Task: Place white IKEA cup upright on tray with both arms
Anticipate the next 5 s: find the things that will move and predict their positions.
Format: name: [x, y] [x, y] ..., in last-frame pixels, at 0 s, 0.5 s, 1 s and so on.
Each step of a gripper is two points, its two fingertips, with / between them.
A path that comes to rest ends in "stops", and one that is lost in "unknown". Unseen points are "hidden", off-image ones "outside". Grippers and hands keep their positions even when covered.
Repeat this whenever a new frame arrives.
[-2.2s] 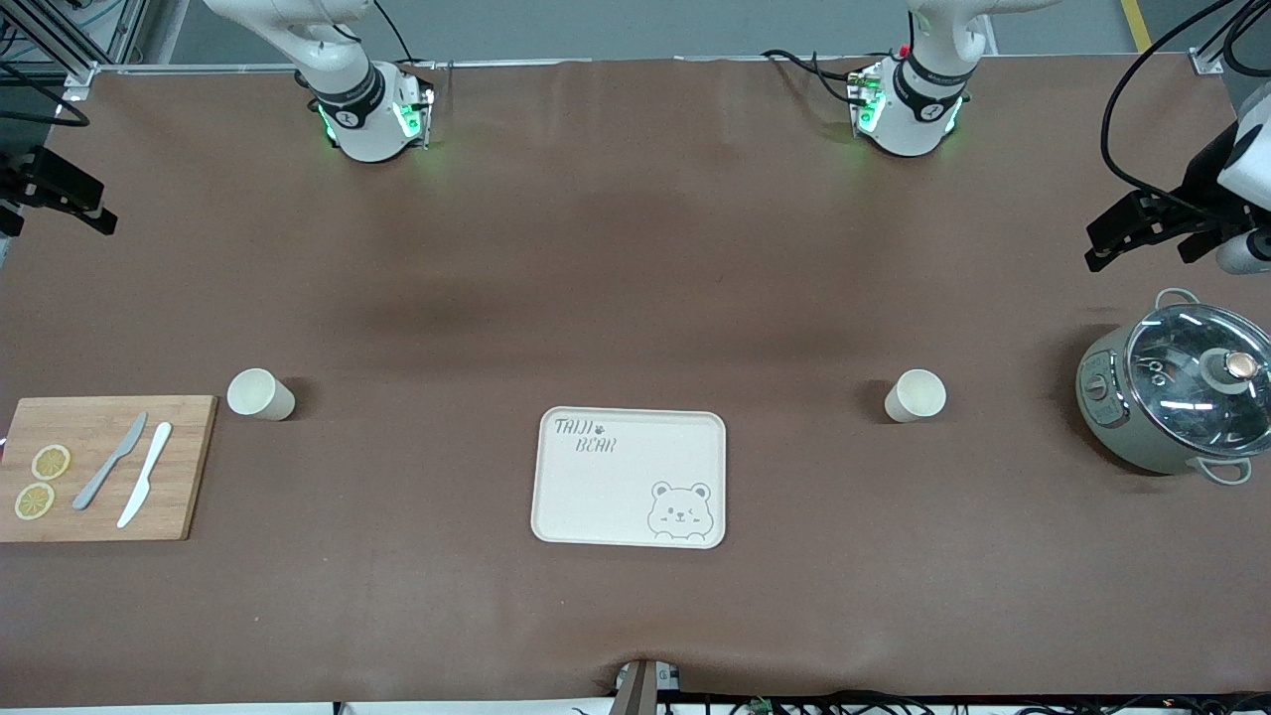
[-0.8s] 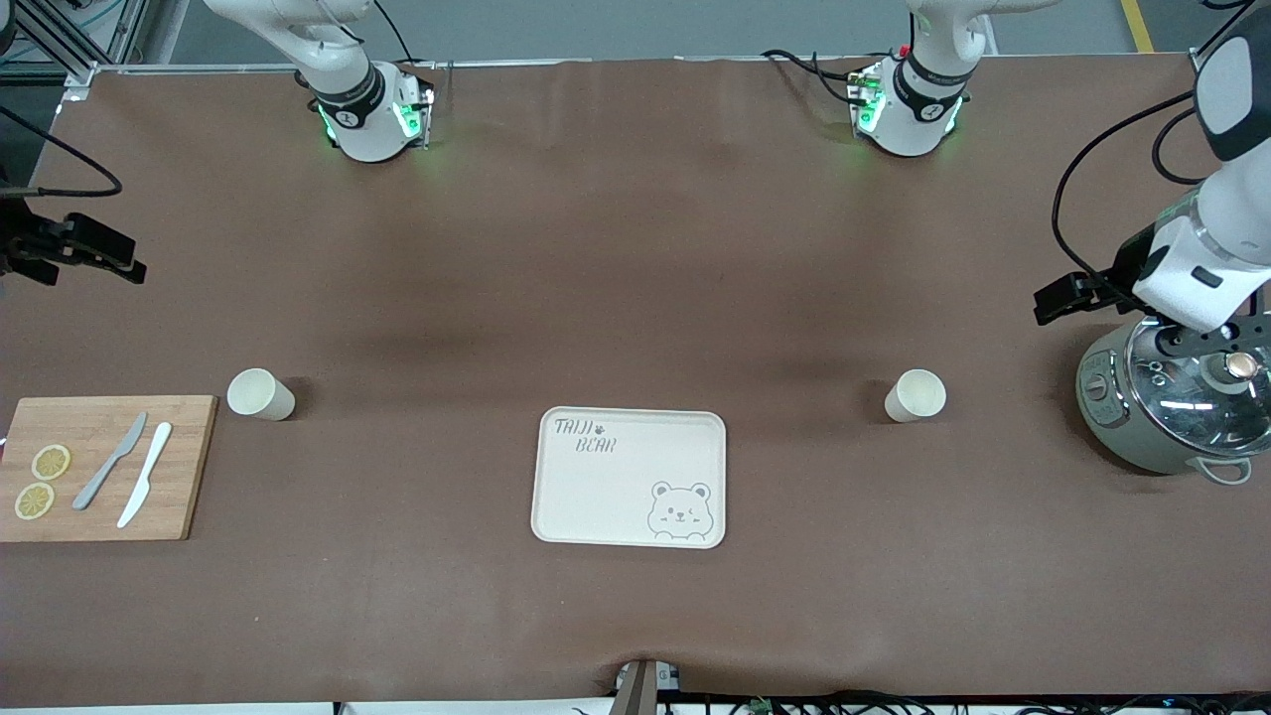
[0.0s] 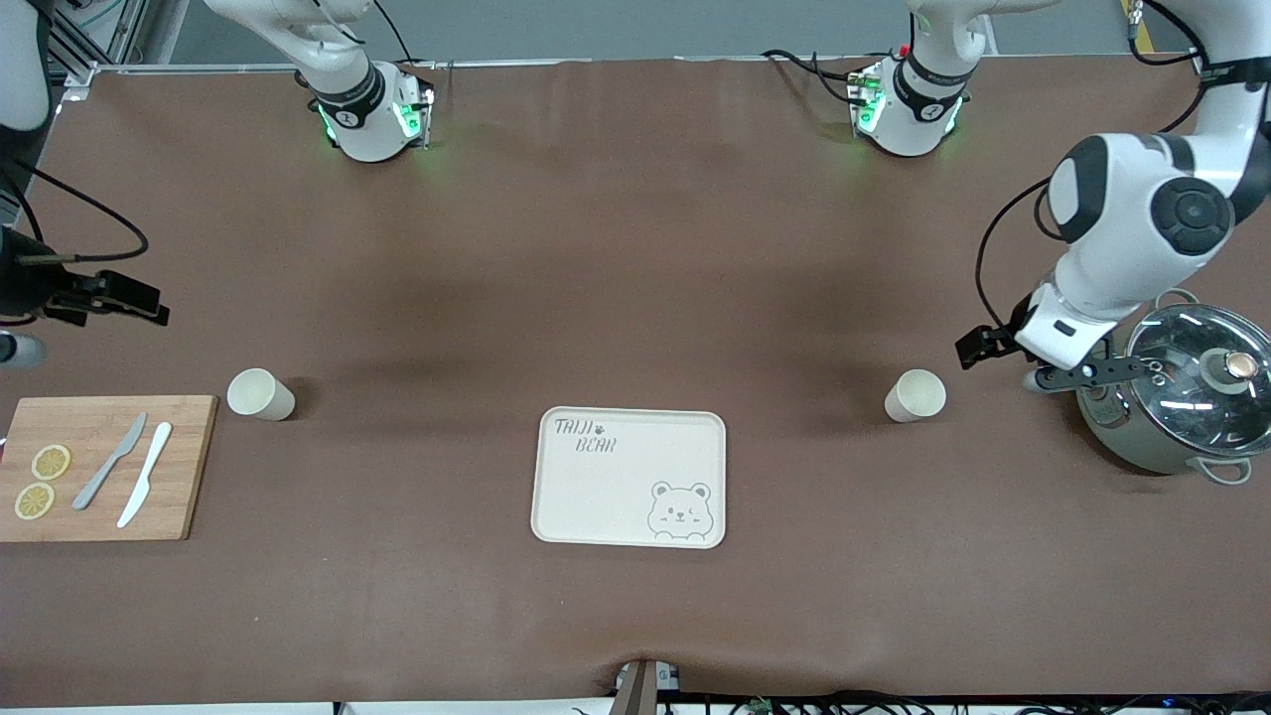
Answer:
white cup: [260, 393] [260, 393] [260, 393] [260, 393] [261, 392] [268, 391] [290, 402] [311, 414] [343, 424] [425, 434] [499, 440]
white cup: [916, 395] [916, 395] [917, 394] [916, 395] [908, 404] [883, 416] [832, 433] [780, 449] [731, 463] [710, 470] [694, 474]
robot's left gripper: [966, 364]/[1026, 357] [944, 380]/[983, 375] [929, 393]/[951, 390] [936, 395]/[939, 394] [927, 404]/[930, 404] [904, 413]/[906, 412] [833, 431]/[835, 430] [773, 454]/[775, 453] [742, 458]/[744, 457] [721, 466]/[723, 464] [708, 468]/[709, 467]
robot's right gripper: [87, 318]/[163, 318] [142, 356]/[208, 357] [159, 375]/[216, 380] [194, 371]/[245, 377] [216, 377]/[255, 383] [241, 383]/[243, 383] [227, 388]/[229, 388] [219, 398]/[221, 398] [321, 417]/[323, 417] [415, 425]/[416, 426] [486, 428]/[487, 429]

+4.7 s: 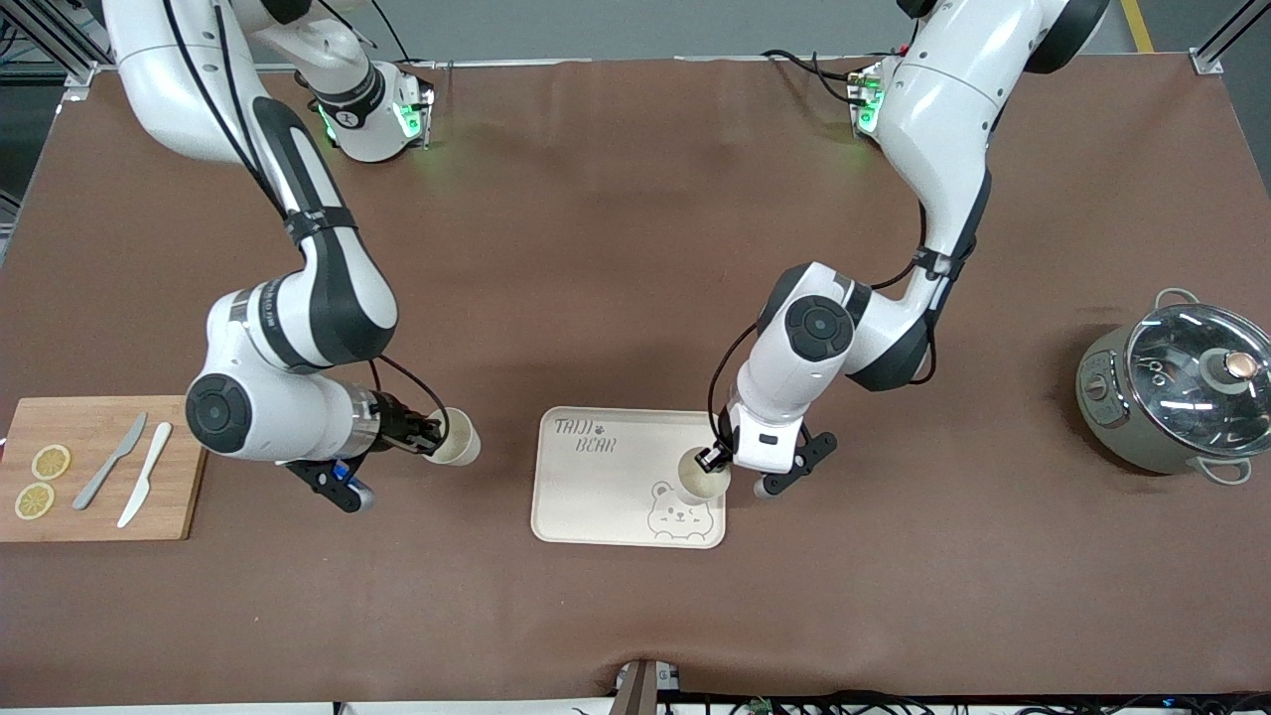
white cup: [451, 437] [517, 441] [554, 440] [570, 439] stops
white cup: [703, 473] [691, 472] [691, 448] [691, 437] stops
robot's left gripper: [715, 467]/[717, 466] [705, 467]/[707, 466] [707, 432]/[709, 431] [709, 456]/[737, 436] [810, 446]/[864, 408] [929, 419]/[992, 387] [1047, 362]/[1121, 338] [1134, 335]/[1218, 317] [1174, 323]/[1263, 302] [1177, 302]/[1264, 282] [1137, 291]/[1221, 279]
robot's right gripper: [434, 424]/[436, 425] [508, 428]/[510, 429] [547, 427]/[548, 428] [555, 426]/[559, 429] [538, 423]/[573, 449] [445, 405]/[494, 440] [314, 385]/[369, 418] [164, 360]/[233, 370] [78, 297]/[162, 294] [39, 268]/[127, 267] [24, 231]/[113, 231]

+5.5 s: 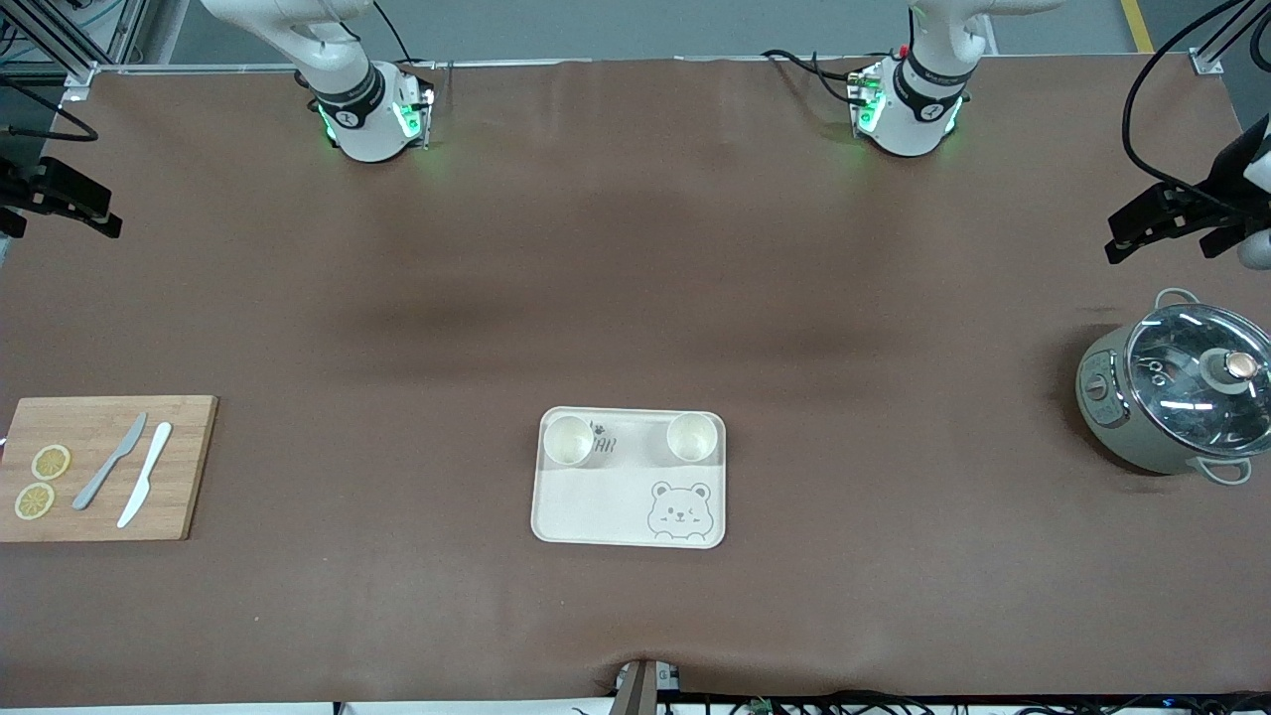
robot's left gripper: [1110, 259]/[1197, 253] [1106, 266]/[1192, 261] [1104, 264]/[1190, 261] [1104, 264]/[1190, 261] [1108, 265]/[1194, 261] [1108, 269]/[1193, 264] [1105, 272]/[1189, 268] [1094, 290]/[1178, 286] [1113, 292]/[1199, 287] [1121, 292]/[1206, 287] [1126, 292]/[1212, 286]
robot's right gripper: [27, 230]/[116, 230] [22, 230]/[111, 230] [20, 230]/[110, 230] [19, 230]/[109, 231] [17, 230]/[107, 231] [16, 230]/[106, 231] [15, 230]/[105, 231] outside/[84, 231] [13, 230]/[102, 231] stops

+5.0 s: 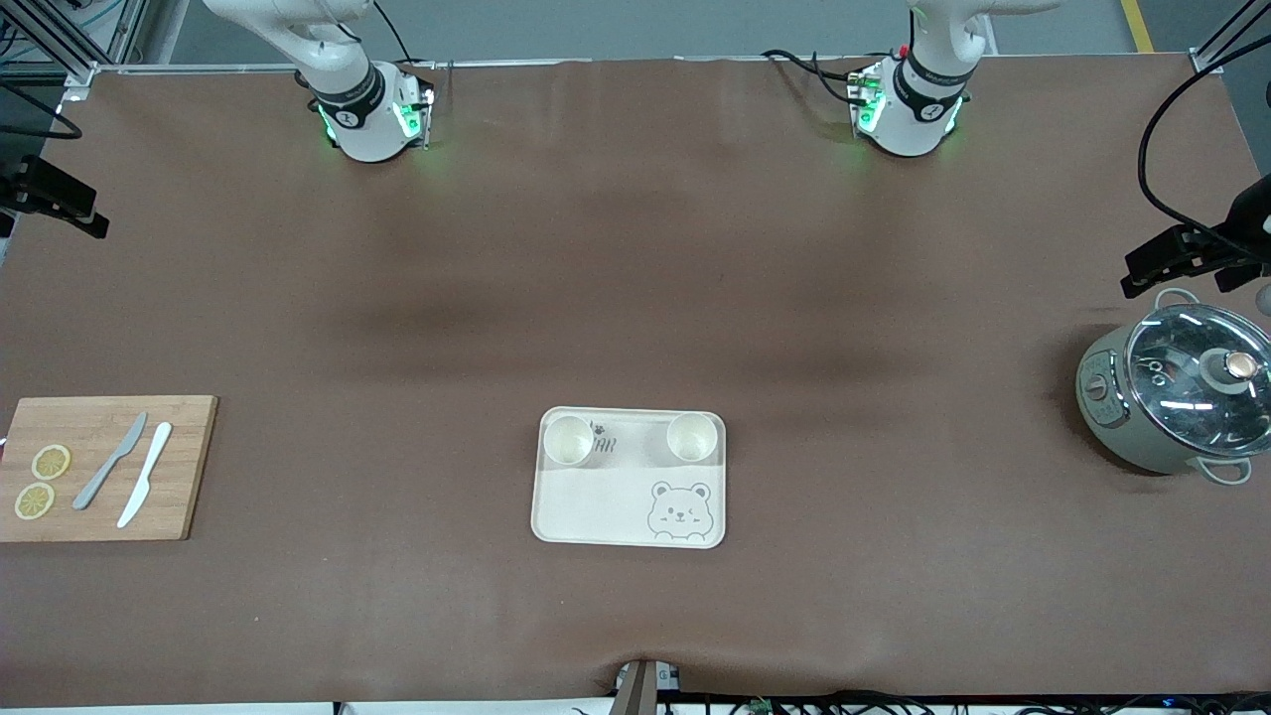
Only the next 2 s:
robot's left gripper: [1126, 292]/[1213, 286] [1153, 290]/[1239, 281] [1145, 286]/[1231, 279] [1092, 270]/[1177, 268] [1072, 260]/[1158, 261]

